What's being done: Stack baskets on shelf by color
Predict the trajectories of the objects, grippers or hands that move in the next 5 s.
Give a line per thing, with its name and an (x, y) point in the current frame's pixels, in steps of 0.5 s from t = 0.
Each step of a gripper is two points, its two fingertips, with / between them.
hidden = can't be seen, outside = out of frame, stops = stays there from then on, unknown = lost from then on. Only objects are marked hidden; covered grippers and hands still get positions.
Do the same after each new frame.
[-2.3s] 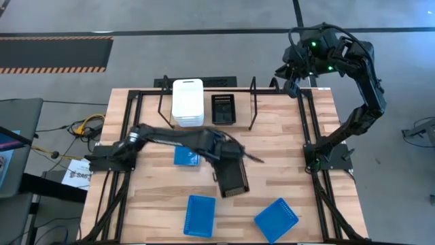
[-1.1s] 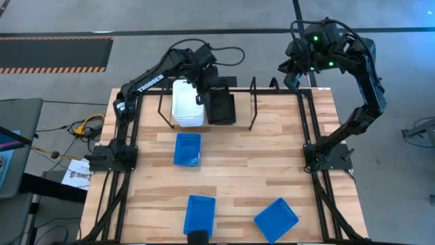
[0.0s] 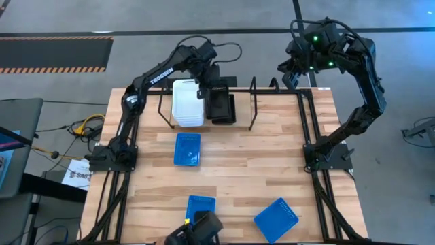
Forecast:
black plastic basket: (217, 101) (219, 104) (221, 107) stops
robot's left gripper: (211, 89)/(211, 89) (215, 93)/(215, 93) (216, 95)/(216, 95) (217, 94)/(217, 94) (217, 90)/(217, 95) (213, 78)/(215, 84) (195, 82)/(195, 82) (185, 79)/(185, 79) stops
robot's right gripper: (277, 70)/(278, 68) (270, 71)/(272, 68) (265, 76)/(266, 73) (267, 74)/(269, 72) (268, 73)/(270, 70) (269, 72)/(270, 70) (252, 85)/(252, 85) (236, 118)/(236, 118) (230, 126)/(230, 126) (229, 132)/(229, 132) (231, 139)/(231, 139)

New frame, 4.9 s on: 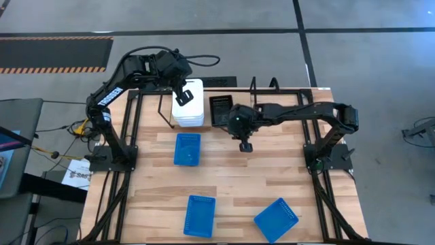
robot's right gripper: (232, 139)/(232, 139) (226, 134)/(226, 134) (225, 138)/(225, 138) (219, 126)/(219, 126) (216, 123)/(216, 123) (220, 111)/(220, 111) (229, 109)/(229, 109) (234, 114)/(234, 114) stops

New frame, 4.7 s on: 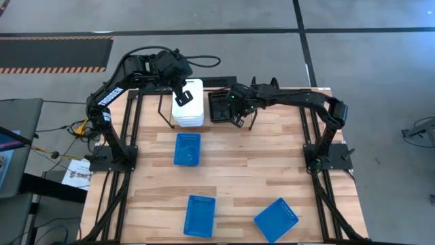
robot's left gripper: (185, 79)/(185, 79) (185, 79)/(185, 79) (185, 79)/(185, 79) (185, 79)/(185, 79) (185, 79)/(185, 79) (185, 80)/(185, 80) (182, 120)/(182, 120) (187, 152)/(187, 152) (190, 167)/(190, 169) (189, 159)/(190, 167) (191, 159)/(191, 167)
robot's right gripper: (237, 112)/(237, 112) (233, 114)/(233, 114) (235, 112)/(235, 112) (233, 112)/(233, 112) (232, 118)/(232, 118) (230, 97)/(230, 97) (259, 71)/(259, 71) (267, 71)/(267, 71) stops

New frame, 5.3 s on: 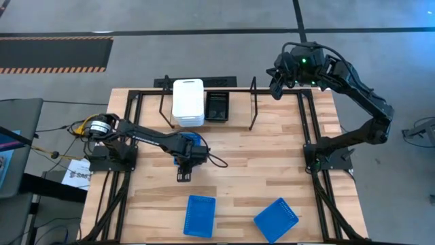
blue plastic basket: (188, 149) (187, 148) (192, 148) (212, 126) (229, 106) (238, 102) (238, 104) (237, 106) (243, 107) stops
robot's left gripper: (188, 163)/(188, 170) (191, 164)/(191, 165) (198, 161)/(198, 161) (220, 137)/(220, 137) (232, 118)/(232, 118) (241, 113)/(241, 113) (241, 115)/(241, 115) (240, 115)/(240, 115) (238, 114)/(238, 117) (237, 106)/(239, 112) (212, 81)/(212, 81)
robot's right gripper: (266, 72)/(266, 72) (266, 72)/(266, 72) (265, 70)/(265, 70) (265, 70)/(265, 70) (265, 70)/(265, 70) (267, 68)/(267, 68) (269, 64)/(269, 64) (270, 63)/(270, 63) (270, 63)/(270, 63) (270, 63)/(270, 63) (284, 74)/(284, 74)

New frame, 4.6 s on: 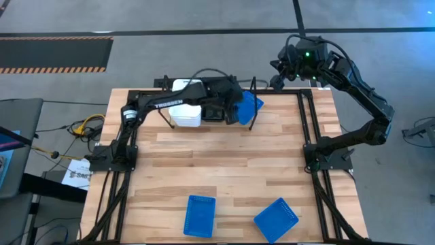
robot's left gripper: (237, 102)/(239, 107) (202, 80)/(202, 80) (188, 78)/(188, 78) (186, 75)/(186, 75) (186, 75)/(186, 75) (186, 75)/(186, 75) (186, 76)/(186, 76) (187, 77)/(187, 77) stops
robot's right gripper: (270, 63)/(270, 63) (285, 81)/(285, 81) (264, 110)/(264, 110) (265, 114)/(265, 114) (257, 113)/(257, 113) (255, 107)/(255, 107) (261, 111)/(261, 110) (269, 112)/(269, 112) (261, 116)/(261, 116) (260, 108)/(260, 108) (259, 106)/(259, 106)

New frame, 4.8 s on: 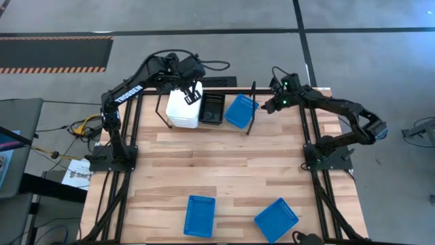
robot's left gripper: (188, 79)/(188, 79) (188, 79)/(188, 79) (188, 79)/(188, 79) (188, 79)/(188, 79) (188, 79)/(188, 79) (188, 79)/(188, 79) (188, 79)/(188, 79) (188, 79)/(188, 79) (192, 87)/(192, 87) (171, 104)/(171, 104) (166, 150)/(166, 150)
robot's right gripper: (260, 107)/(260, 107) (256, 102)/(256, 102) (260, 109)/(260, 109) (258, 103)/(258, 103) (258, 110)/(258, 110) (251, 105)/(251, 105) (251, 101)/(251, 101) (250, 100)/(250, 100) (268, 97)/(268, 97) (282, 93)/(282, 93) (281, 92)/(281, 92)

